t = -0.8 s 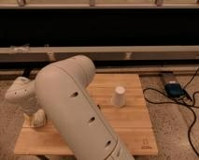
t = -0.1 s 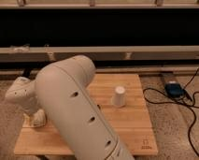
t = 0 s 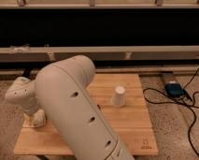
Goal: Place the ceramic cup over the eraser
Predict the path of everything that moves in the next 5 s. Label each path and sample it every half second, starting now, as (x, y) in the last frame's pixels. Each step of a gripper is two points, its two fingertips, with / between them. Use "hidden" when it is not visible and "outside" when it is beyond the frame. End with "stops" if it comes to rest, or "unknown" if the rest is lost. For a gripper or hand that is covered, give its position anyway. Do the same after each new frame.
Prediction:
robot's right gripper: (30, 126)/(47, 109) (30, 126)/(47, 109) (30, 126)/(47, 109) (31, 125)/(48, 108) (47, 111)/(63, 97) (64, 103)/(81, 91) (82, 97)/(100, 88) (98, 94)/(117, 87) (105, 93)/(125, 89) (109, 94)/(128, 90) (109, 91)/(127, 87)

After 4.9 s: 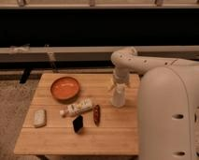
white cup: (119, 97) (119, 97) (119, 97) (119, 97) (118, 97) (109, 95) (93, 95) (79, 103) (69, 110) (71, 113) (74, 117)
robot's right gripper: (109, 91)/(127, 87) (108, 92)/(126, 88) (108, 95)/(126, 91) (112, 97)/(125, 94) (117, 96)/(120, 95) (109, 92)/(111, 92) (92, 91)/(93, 90) (76, 96)/(77, 95) (68, 107)/(69, 106) (70, 109)/(71, 108) (74, 113)/(75, 112)

